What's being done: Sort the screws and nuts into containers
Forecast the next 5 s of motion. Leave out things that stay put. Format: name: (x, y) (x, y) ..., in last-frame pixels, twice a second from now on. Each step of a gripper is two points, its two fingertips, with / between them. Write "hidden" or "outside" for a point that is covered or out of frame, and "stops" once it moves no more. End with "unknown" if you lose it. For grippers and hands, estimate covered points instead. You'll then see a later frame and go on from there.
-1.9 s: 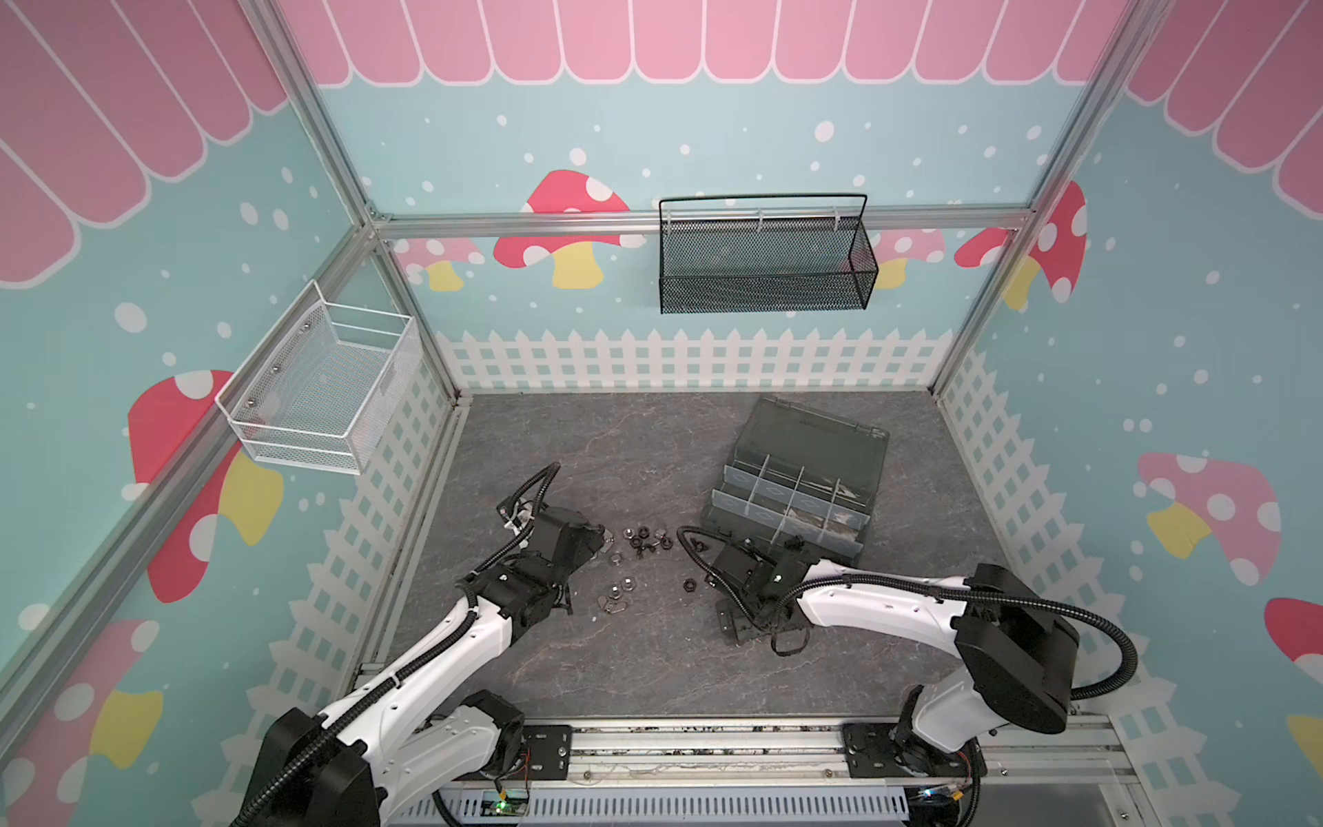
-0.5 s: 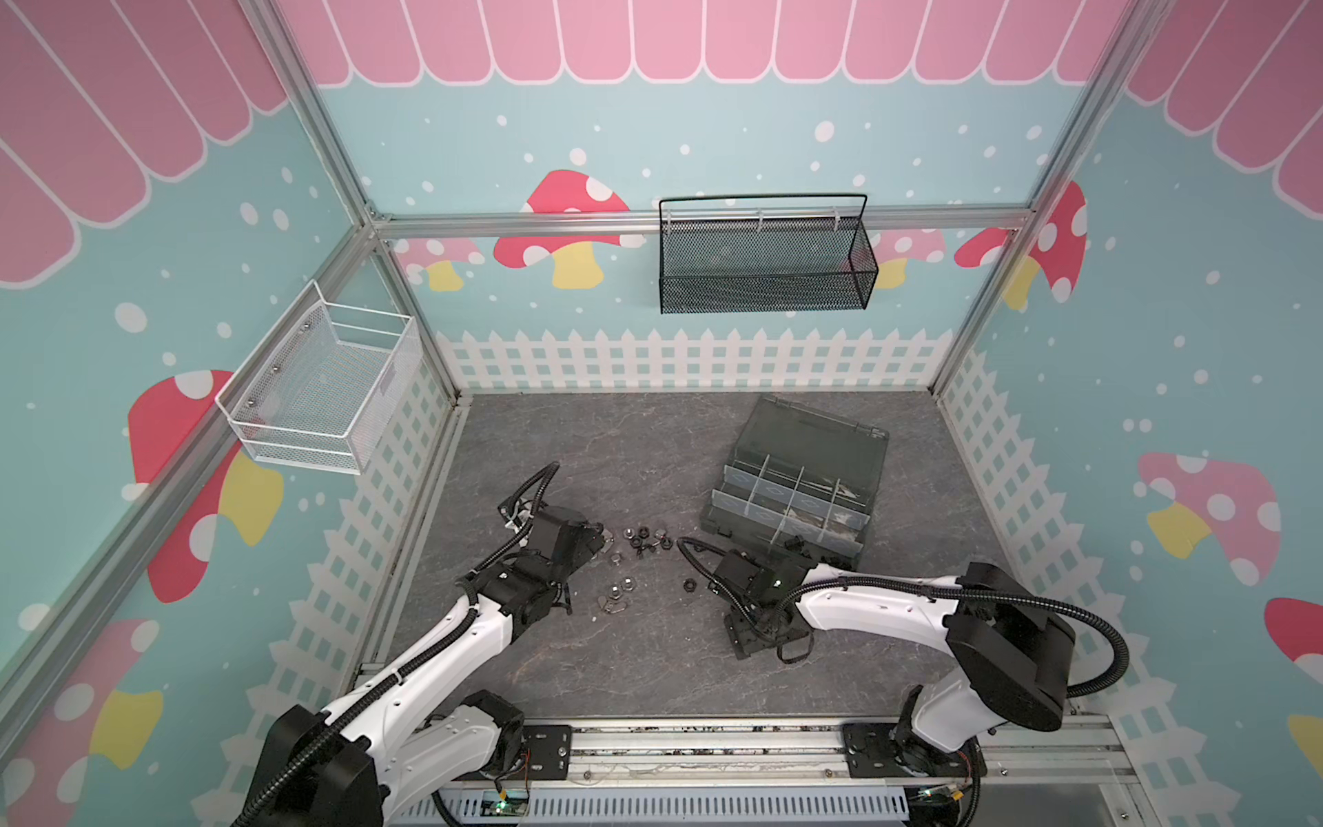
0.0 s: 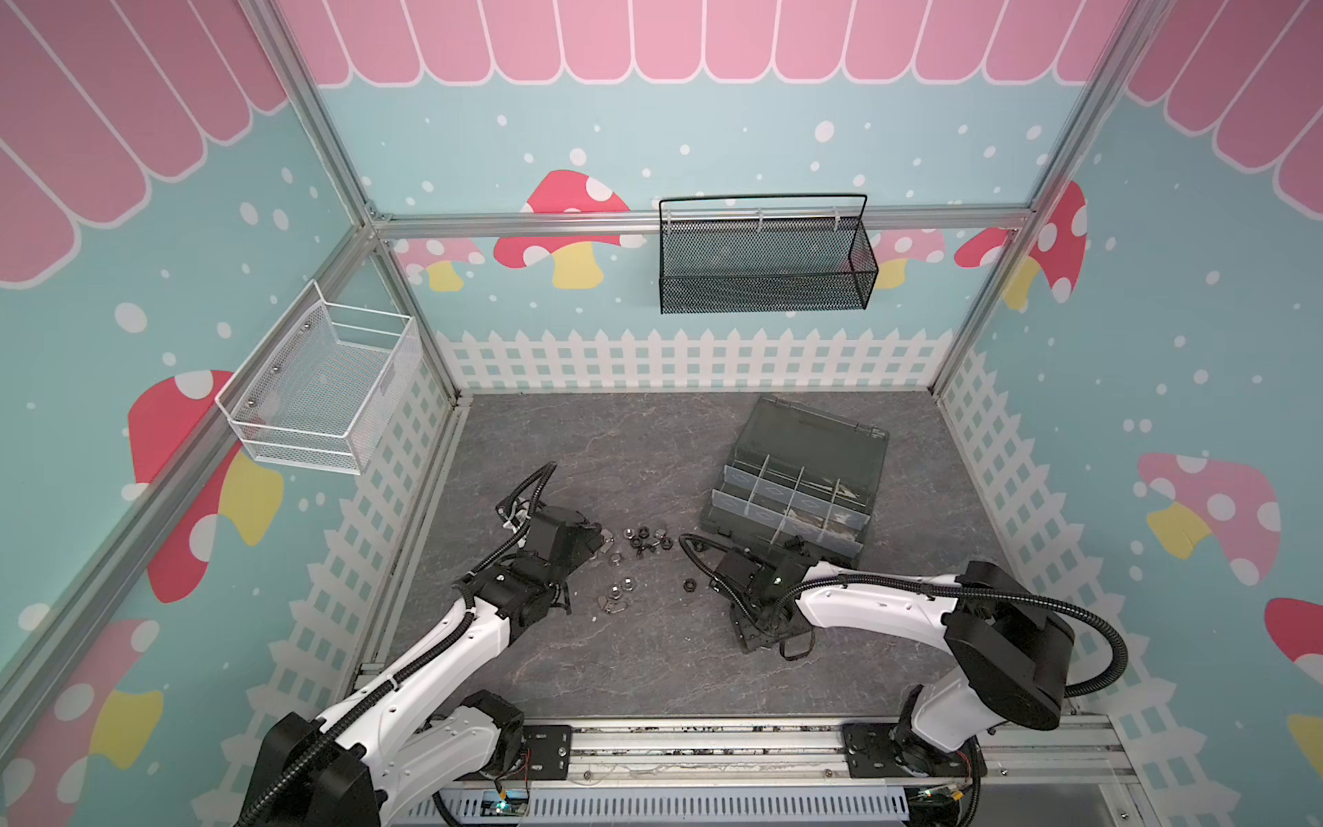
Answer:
robot's left gripper: (544, 556)/(586, 522) (544, 556)/(586, 522) (544, 556)/(586, 522) (544, 557)/(586, 523) (548, 547)/(590, 514) (549, 534)/(590, 501) (546, 536)/(587, 503) (553, 545)/(596, 514) (584, 577)/(632, 558) (596, 558)/(634, 544) (598, 540)/(624, 530)
robot's right gripper: (747, 634)/(784, 622) (739, 640)/(763, 632) (749, 645)/(764, 640) (753, 641)/(761, 638) (750, 557)/(758, 556) (744, 513)/(751, 511) (741, 509)/(750, 505) (732, 507)/(751, 500) (739, 499)/(772, 490) (741, 493)/(791, 483) (745, 494)/(796, 486)

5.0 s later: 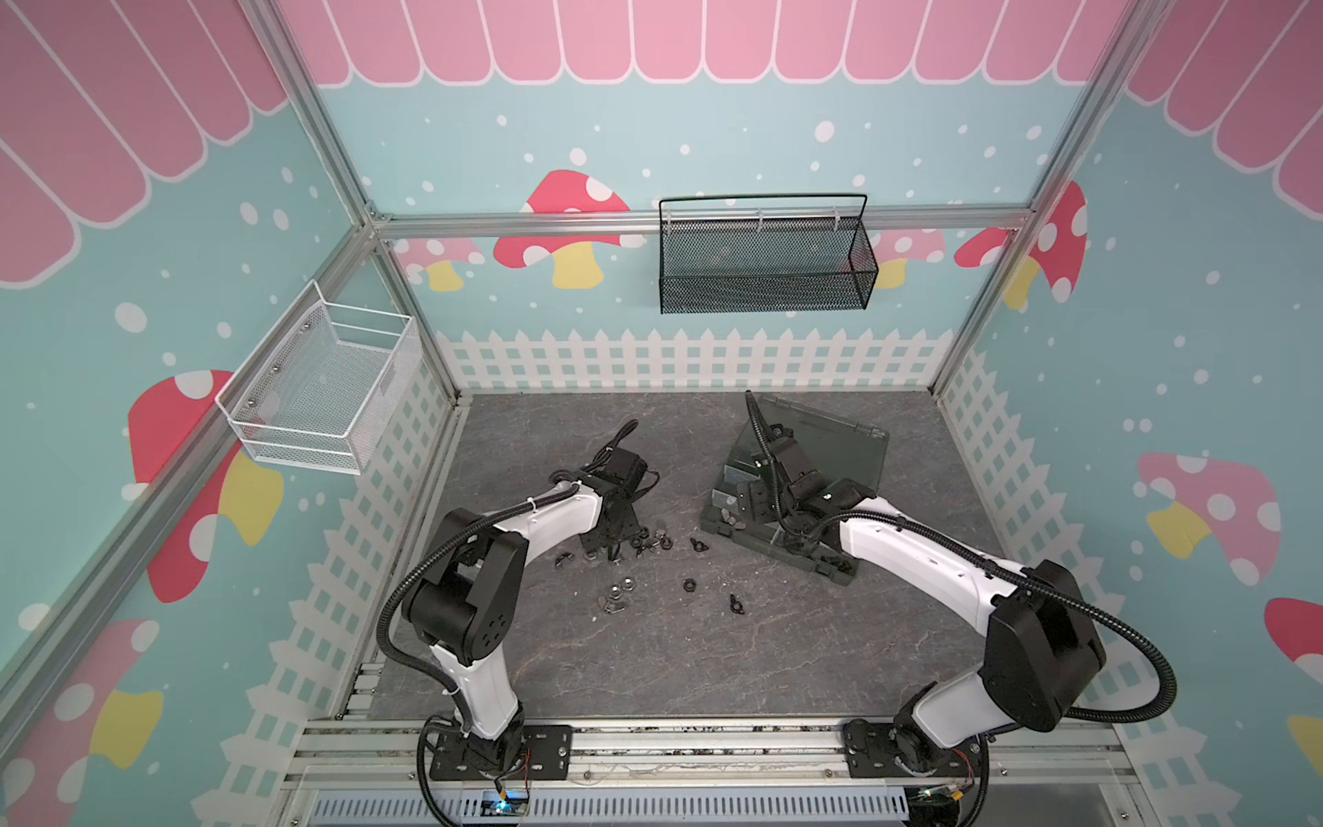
robot's left gripper: (598, 539)/(625, 530) (598, 538)/(614, 531) (602, 538)/(612, 534) (605, 539)/(612, 535) (626, 536)/(633, 533) (698, 506)/(705, 505) (730, 509)/(736, 508) (736, 518)/(755, 515) (718, 517)/(743, 514) (650, 527)/(676, 523) (650, 529)/(668, 528)
robot's right gripper: (745, 494)/(795, 486) (747, 495)/(797, 488) (747, 495)/(798, 488) (747, 495)/(798, 488) (755, 488)/(807, 485) (781, 484)/(836, 489) stops

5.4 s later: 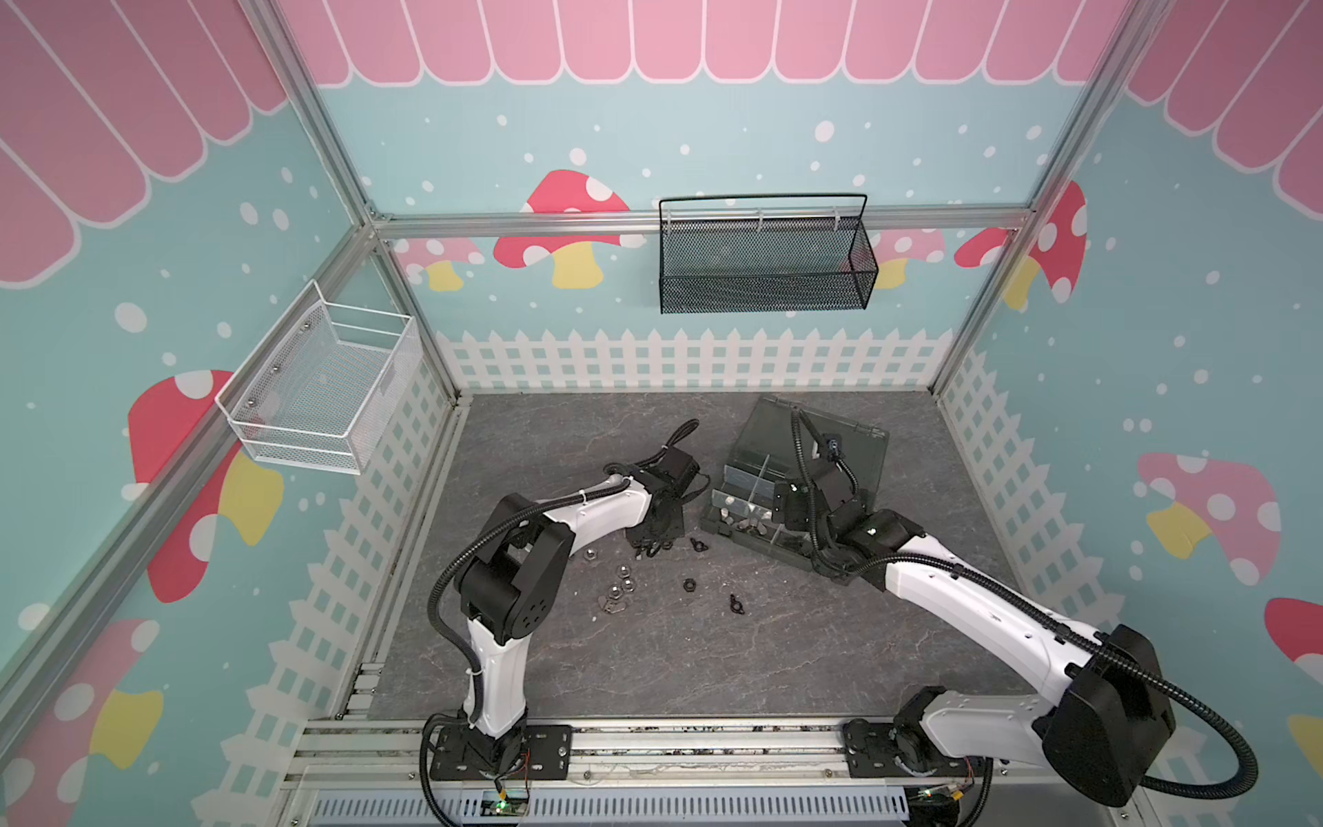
robot's left gripper: (651, 532)/(665, 531) (649, 534)/(664, 532) (653, 535)/(664, 533) (655, 533)/(661, 532) (685, 503)/(691, 503) (724, 507)/(730, 507) (723, 508)/(741, 507) (695, 515)/(713, 514) (619, 572)/(647, 565) (591, 602)/(629, 588) (591, 614)/(628, 603)

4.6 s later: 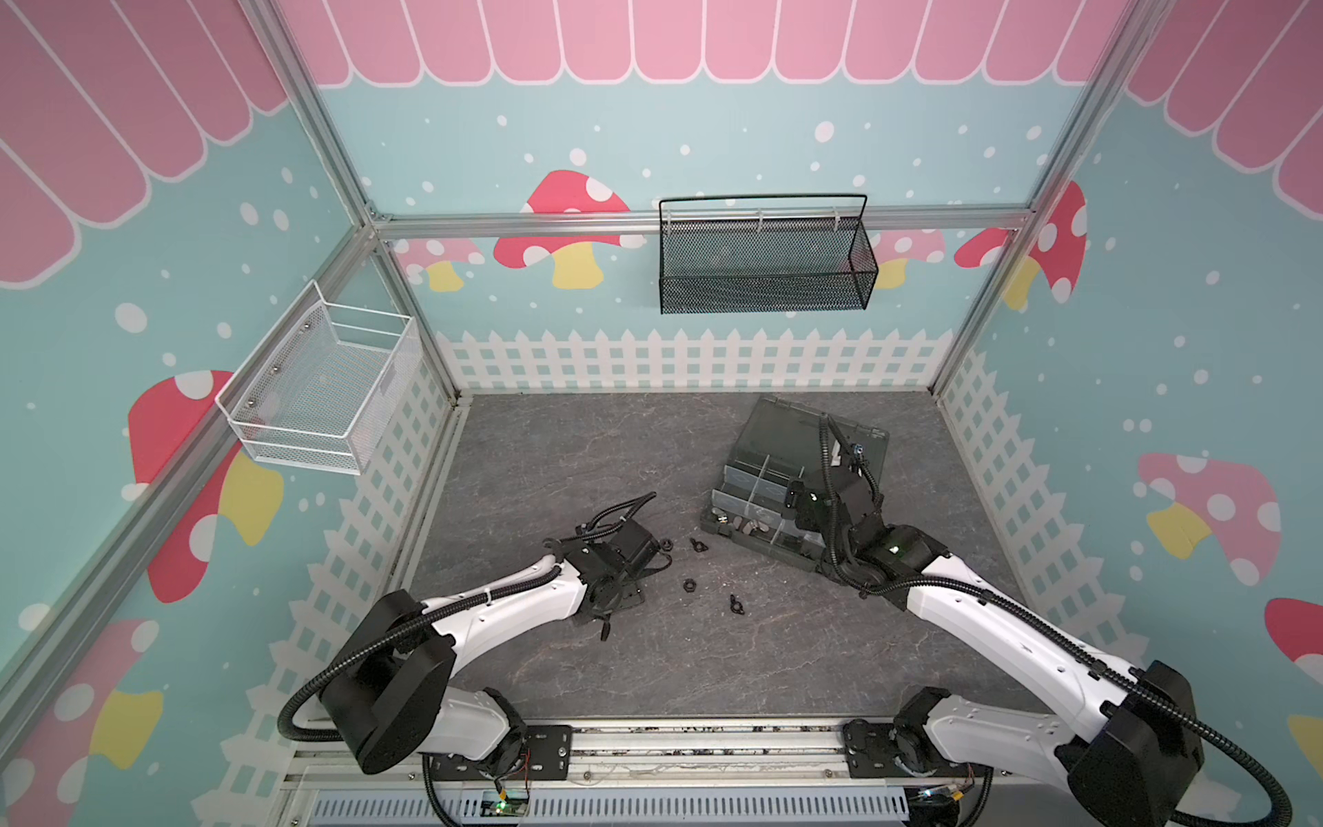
robot's left gripper: (589, 605)/(629, 591) (592, 617)/(626, 606) (586, 620)/(615, 608) (583, 611)/(611, 599) (583, 611)/(609, 599) (582, 611)/(606, 598) (586, 607)/(604, 598) (585, 608)/(604, 598) (588, 613)/(603, 604) (590, 611)/(597, 607) (619, 556)/(626, 553)

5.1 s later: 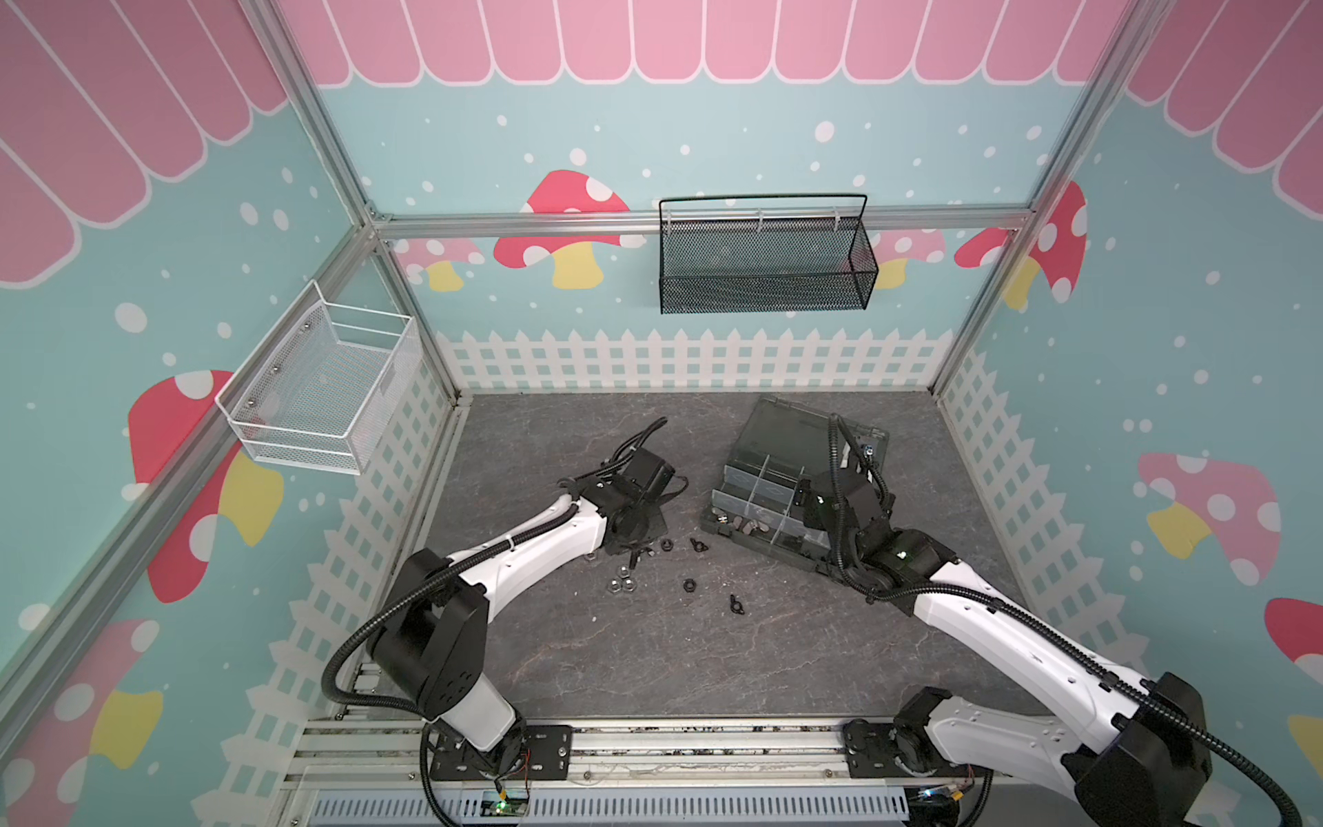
robot's left gripper: (638, 533)/(644, 531) (740, 521)/(746, 520) (753, 523)/(763, 522) (746, 517)/(771, 514) (655, 502)/(701, 481) (576, 532)/(617, 499) (540, 544)/(575, 504) stops
robot's right gripper: (805, 478)/(862, 490) (806, 480)/(863, 492) (805, 482)/(861, 494) (804, 485)/(860, 496) (781, 494)/(831, 497) (718, 540)/(753, 531) (689, 542)/(709, 533) (695, 551)/(705, 546) (699, 552)/(700, 551) (698, 546)/(700, 545) (716, 503)/(718, 502)

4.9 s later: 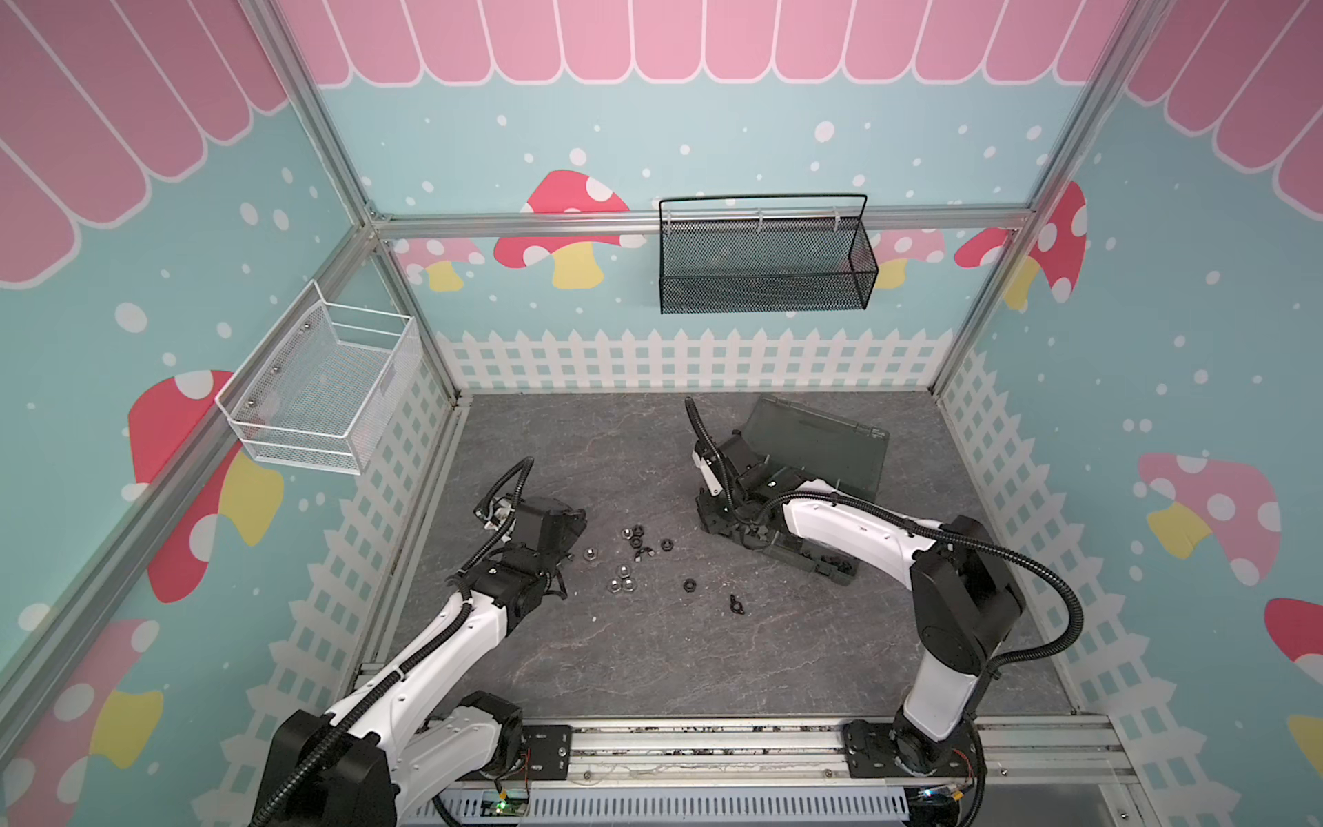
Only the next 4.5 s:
robot's left gripper: (534, 550)/(568, 509) (539, 548)/(573, 508) (541, 548)/(575, 508) (543, 549)/(577, 508) (546, 549)/(580, 509) stops
robot's right gripper: (707, 508)/(709, 507) (729, 488)/(731, 487) (738, 492)/(740, 491) (736, 492)/(748, 489) (745, 504)/(761, 500) (737, 581)/(754, 574) (747, 624)/(764, 617) (739, 620)/(752, 614) (743, 615)/(744, 615) (739, 588)/(740, 587)

